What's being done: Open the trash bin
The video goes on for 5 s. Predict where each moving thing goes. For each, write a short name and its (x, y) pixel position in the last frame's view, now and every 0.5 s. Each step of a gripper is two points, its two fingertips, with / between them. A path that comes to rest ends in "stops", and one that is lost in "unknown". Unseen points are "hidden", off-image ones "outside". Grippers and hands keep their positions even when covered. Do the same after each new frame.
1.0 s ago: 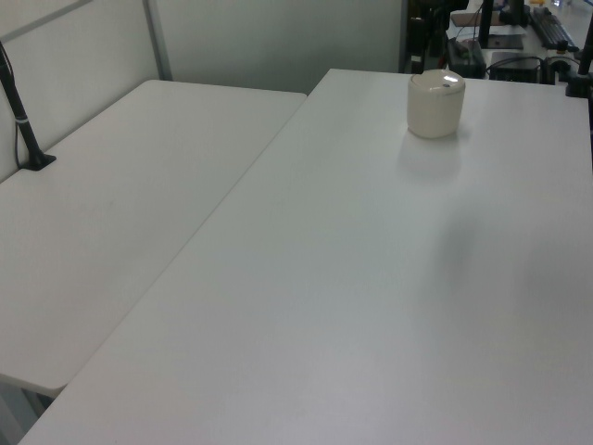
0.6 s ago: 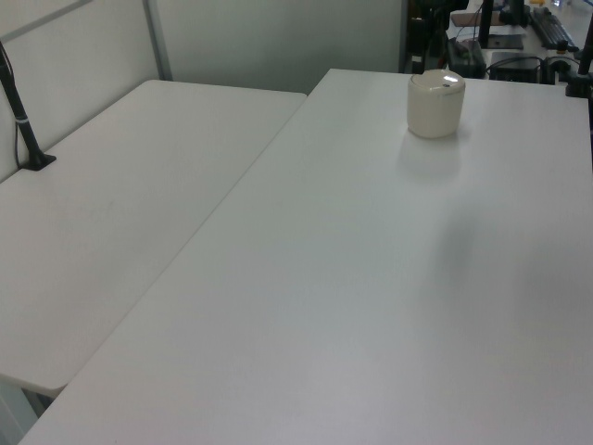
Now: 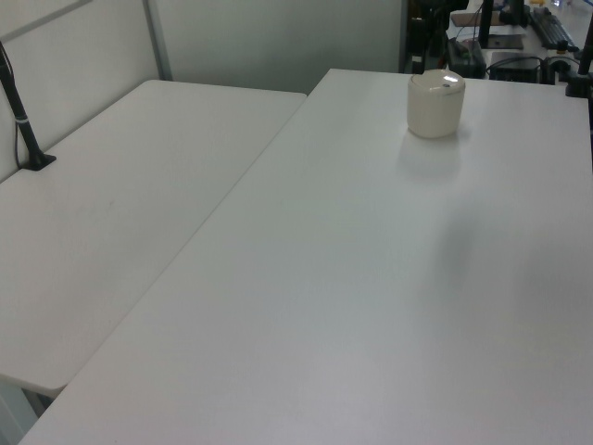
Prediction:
gripper: (434, 57)/(418, 73) (431, 61)/(420, 74) (427, 70)/(424, 73) (428, 69)/(426, 72) (432, 66)/(429, 69) (427, 69)/(424, 72) (428, 74)/(427, 75) (439, 72)/(439, 72) (435, 76)/(435, 76) stops

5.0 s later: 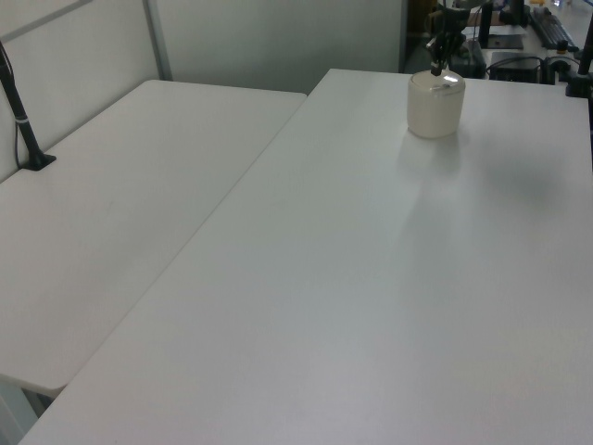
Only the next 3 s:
small cream trash bin: (435, 103) (435, 103) (435, 103) (435, 103) (434, 98) (434, 91) (434, 91)
gripper: (437, 75)/(436, 75) (441, 84)/(440, 85) (441, 86)/(441, 86) (441, 86)/(441, 87) (423, 69)/(422, 69) (423, 51)/(422, 52) (426, 69)/(425, 71)

